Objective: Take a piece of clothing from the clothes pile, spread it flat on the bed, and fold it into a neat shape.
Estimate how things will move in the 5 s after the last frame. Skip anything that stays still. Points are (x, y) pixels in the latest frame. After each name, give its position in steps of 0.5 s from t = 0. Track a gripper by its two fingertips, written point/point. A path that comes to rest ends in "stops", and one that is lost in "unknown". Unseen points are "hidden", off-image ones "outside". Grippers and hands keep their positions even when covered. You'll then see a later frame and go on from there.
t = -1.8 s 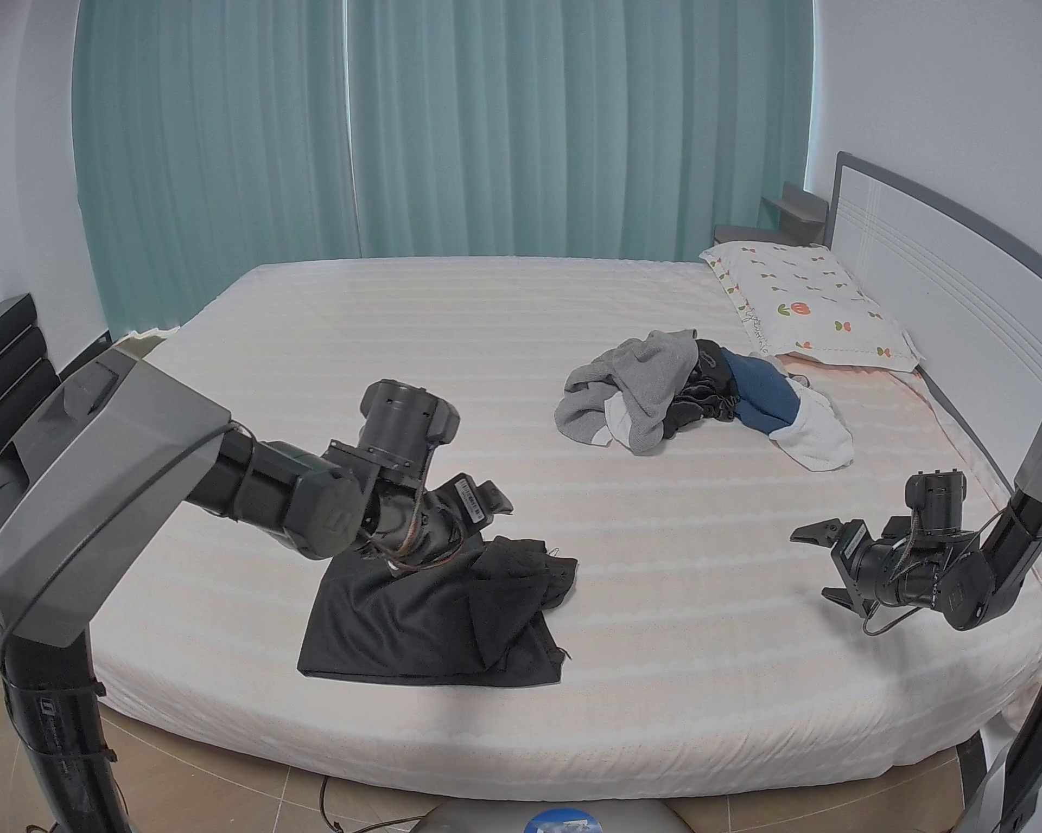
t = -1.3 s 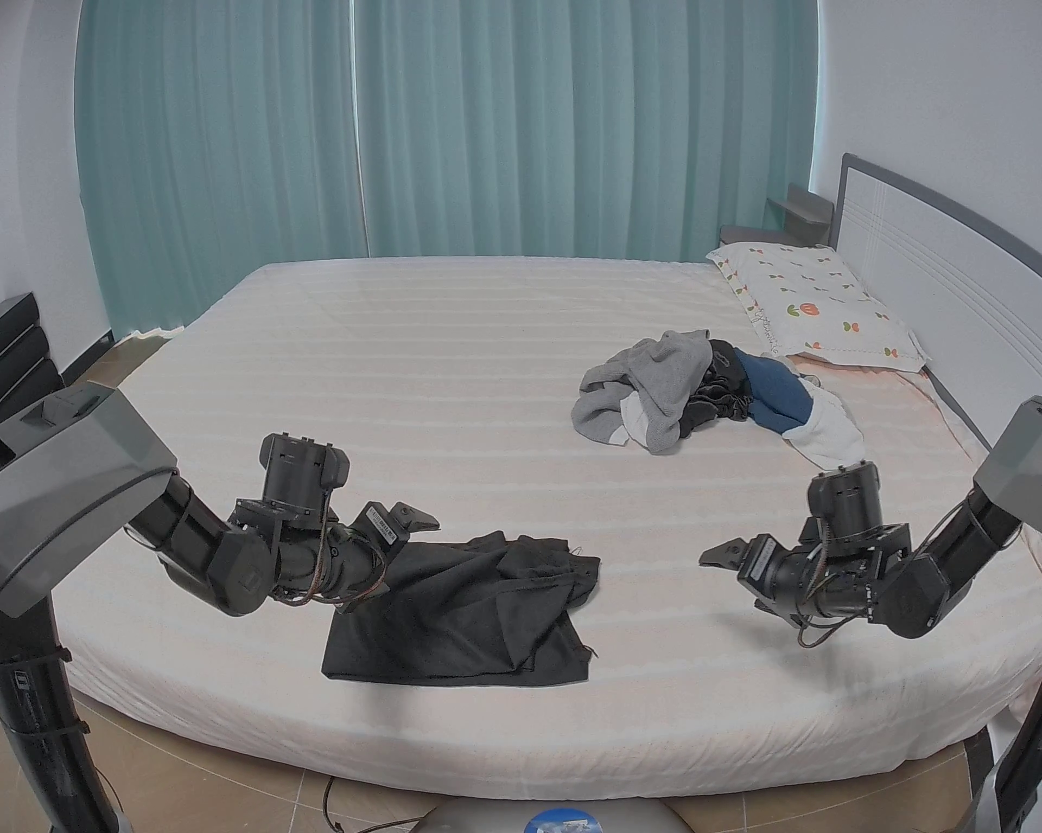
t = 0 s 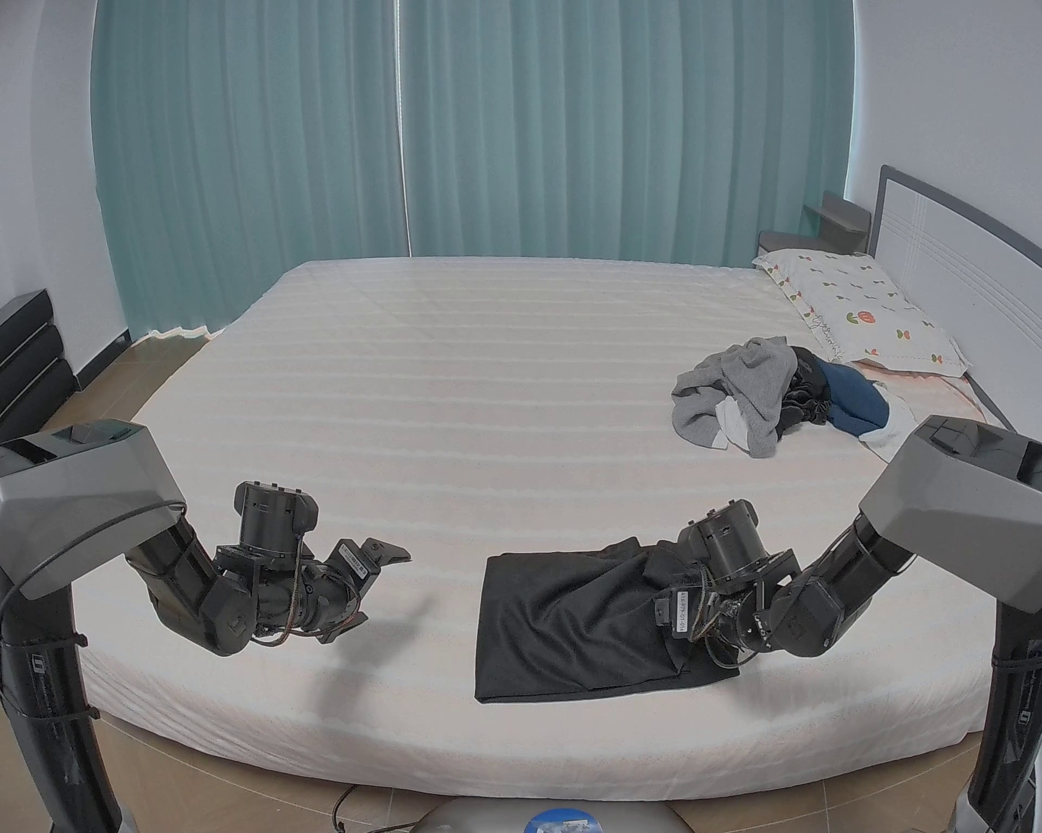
black garment: (606, 623) (606, 623) (606, 623) (606, 623) (607, 623) (611, 623) (611, 627) (614, 644) stops
robot's left gripper: (365, 615)/(407, 558) (366, 616)/(407, 558) (366, 616)/(407, 558) (366, 616)/(407, 558) (366, 615)/(407, 558) (366, 615)/(407, 558) (366, 614)/(407, 557) (367, 616)/(409, 559) (368, 615)/(409, 558) (388, 604)/(433, 549) (438, 593)/(494, 547)
robot's right gripper: (671, 600)/(747, 596) (735, 644)/(808, 640) (756, 627)/(824, 631) (697, 579)/(767, 591) (720, 624)/(789, 628) (758, 634)/(825, 637) (718, 559)/(777, 583) (671, 539)/(728, 562) (696, 561)/(705, 565) (734, 558)/(737, 559) (746, 575)/(749, 576)

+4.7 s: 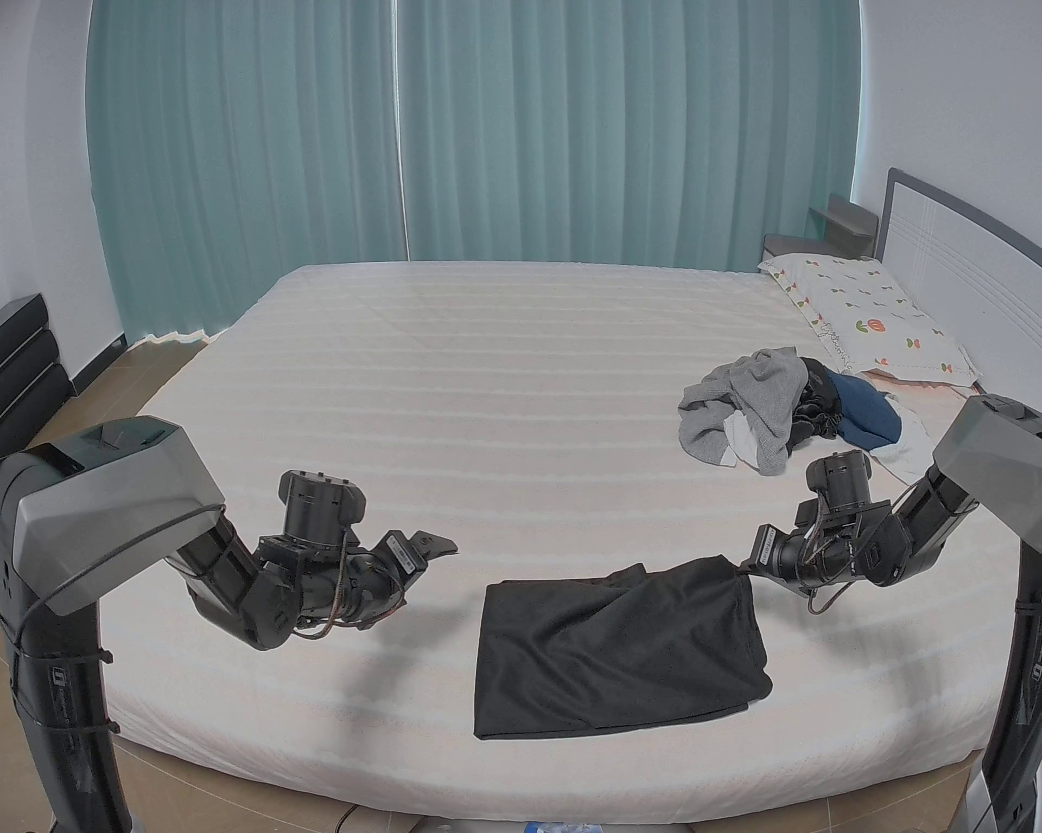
robot's left gripper: (409, 600)/(460, 551) (458, 600)/(517, 559) (484, 590)/(494, 584) (467, 579)/(470, 576) (462, 597)/(511, 558) (490, 599)/(526, 578) (486, 580)/(489, 578) (475, 584)/(478, 582) (473, 584)/(476, 581) (472, 582)/(476, 580) (447, 599)/(504, 557)
robot's right gripper: (745, 563)/(747, 565) (745, 577)/(748, 579) (740, 579)/(742, 581) (745, 578)/(748, 580) (744, 582)/(747, 583) (741, 576)/(744, 578) (743, 580)/(746, 582) (741, 585)/(745, 587) (720, 570)/(767, 601) (720, 633)/(770, 647) (741, 670)/(744, 671)

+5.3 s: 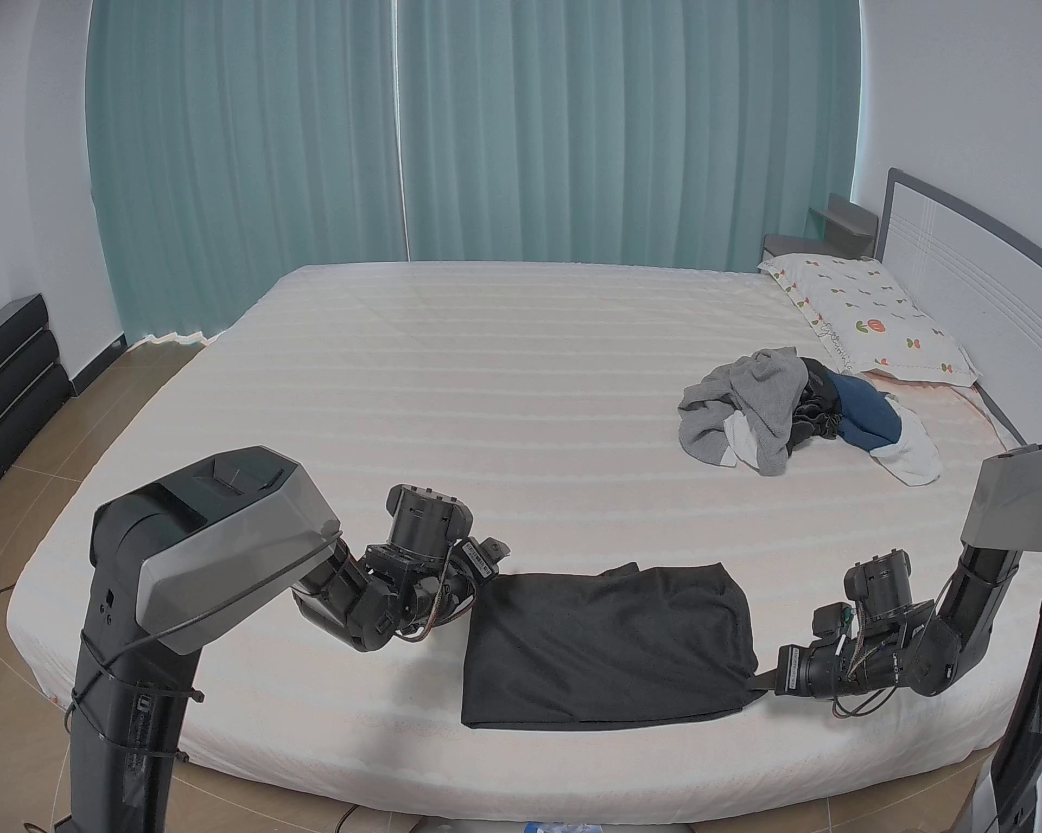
robot's left gripper: (448, 595)/(504, 552) (444, 594)/(499, 550) (445, 596)/(501, 552) (449, 598)/(505, 555) (452, 598)/(508, 556) (489, 584)/(492, 582) (479, 583)/(482, 581) (455, 600)/(503, 567) (435, 601)/(489, 556) stops
robot's right gripper: (751, 677)/(753, 677) (759, 697)/(767, 697) (731, 624)/(780, 639) (709, 562)/(752, 581) (726, 565)/(729, 567) (727, 563)/(730, 565) (730, 550)/(733, 552) (705, 537)/(742, 564) (736, 615)/(781, 640) (743, 684)/(784, 698) (765, 701)/(768, 701)

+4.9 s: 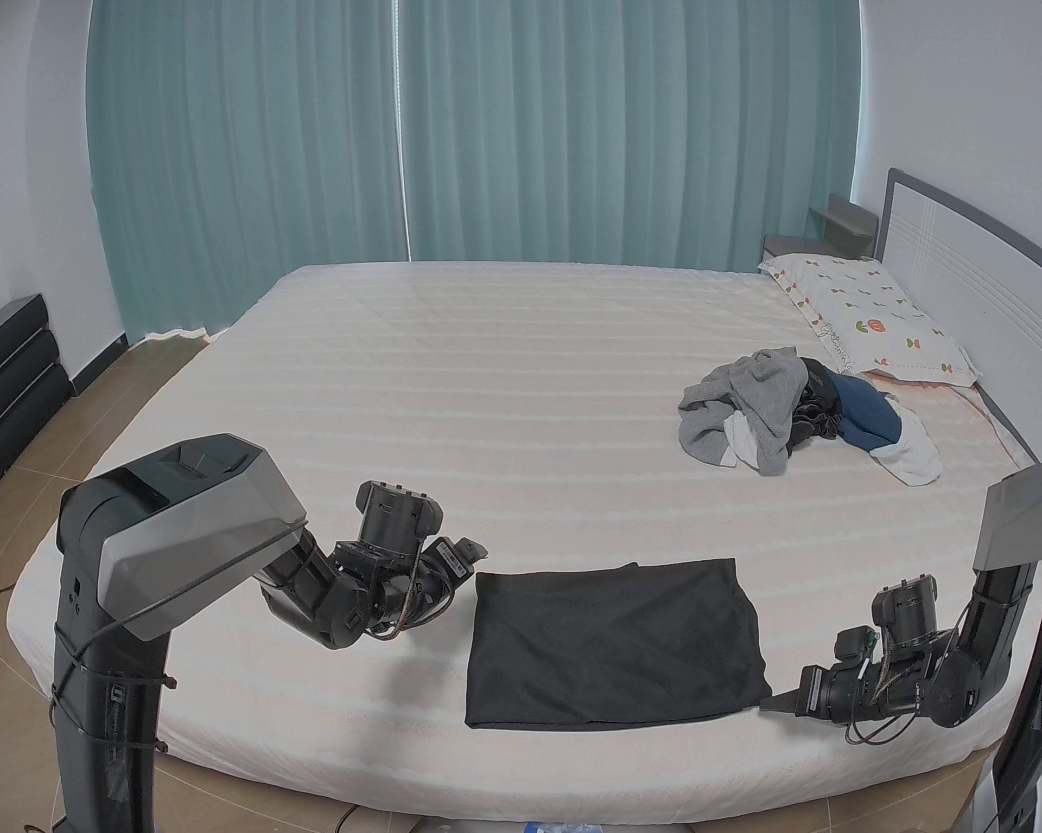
black garment: (614, 646) (614, 646) (614, 646) (615, 647) (615, 647) (619, 649) (619, 649) (619, 649) (617, 639) (614, 629) (585, 633)
robot's left gripper: (427, 600)/(481, 554) (427, 601)/(481, 555) (428, 600)/(481, 554) (428, 599)/(481, 553) (428, 599)/(481, 553) (427, 600)/(481, 554) (429, 611)/(484, 566) (437, 617)/(494, 572) (438, 617)/(495, 572) (440, 612)/(496, 565) (432, 617)/(494, 579)
robot's right gripper: (764, 700)/(767, 700) (778, 702)/(781, 703) (743, 673)/(786, 693) (761, 691)/(764, 692) (769, 700)/(771, 700) (777, 704)/(779, 705) (759, 683)/(799, 695) (766, 667)/(810, 684) (768, 653)/(810, 674) (768, 649)/(809, 670) (769, 640)/(810, 664)

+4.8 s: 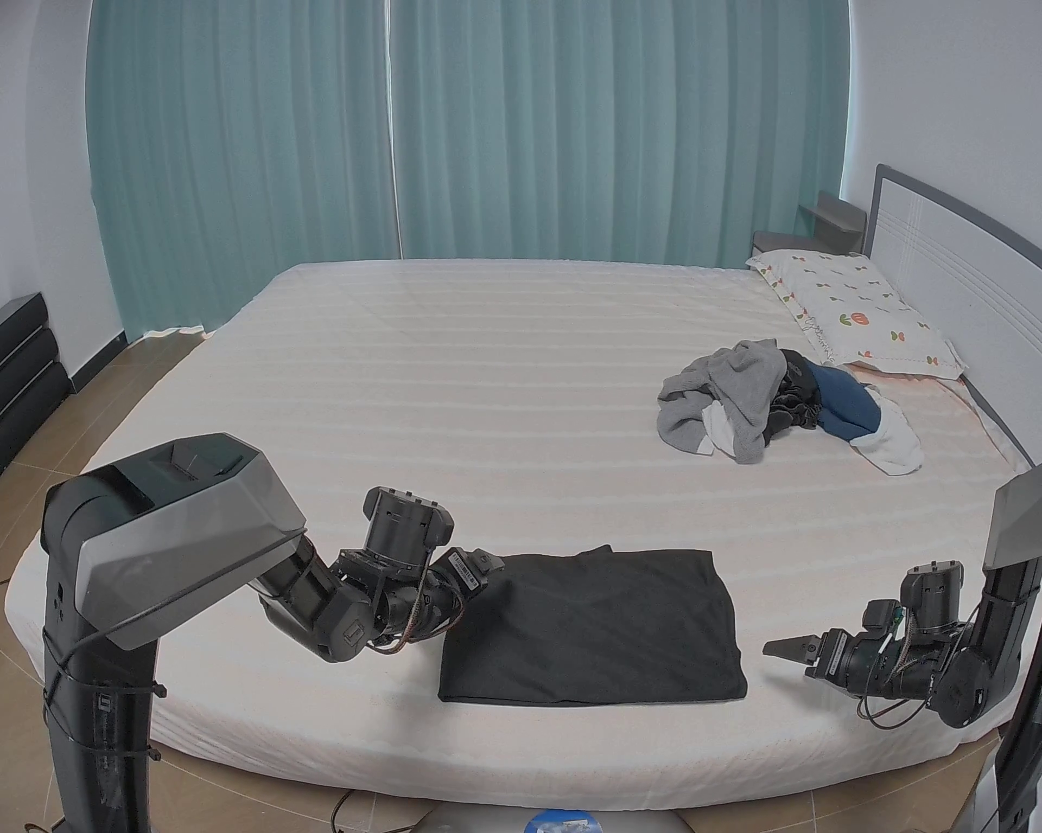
black garment: (591, 630) (575, 638) (573, 638) (571, 638) (570, 638) (573, 638) (572, 640) (565, 643) (563, 644) (569, 651) (570, 652)
robot's left gripper: (439, 612)/(496, 566) (424, 613)/(487, 580) (441, 614)/(470, 599) (449, 612)/(454, 610) (446, 610)/(451, 607) (441, 608)/(446, 605) (438, 610)/(443, 606) (427, 611)/(432, 608) (424, 614)/(429, 611) (418, 633)/(448, 611) (402, 634)/(460, 589)

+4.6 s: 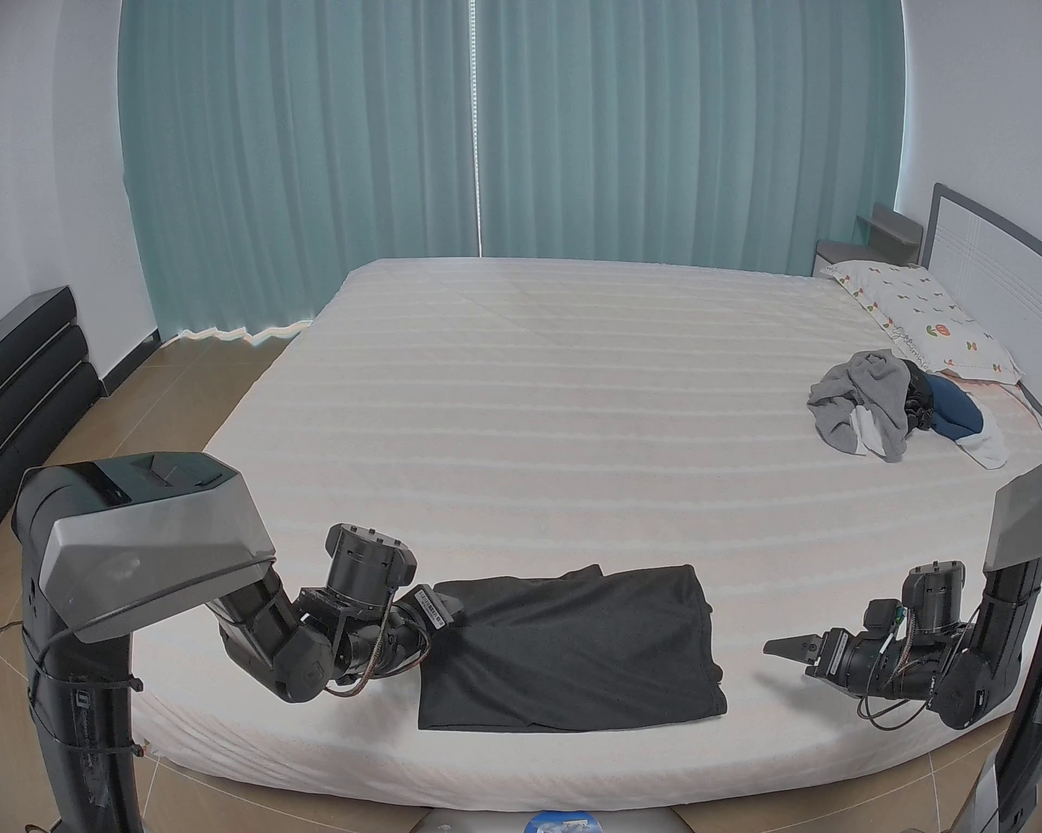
robot's left gripper: (410, 640)/(461, 604) (399, 628)/(457, 583) (373, 593)/(431, 542) (285, 522)/(351, 468) (150, 481)/(225, 442) outside/(58, 484) outside outside outside/(29, 659) (24, 677)/(96, 711) (27, 679)/(100, 714)
robot's right gripper: (770, 639)/(810, 663) (765, 637)/(806, 660) (759, 615)/(802, 633) (821, 571)/(862, 580) (891, 585)/(933, 580) (987, 598)/(1028, 554) (1014, 664)/outside (1034, 702)/outside (1027, 662)/outside (988, 691)/outside (974, 704)/(1030, 667)

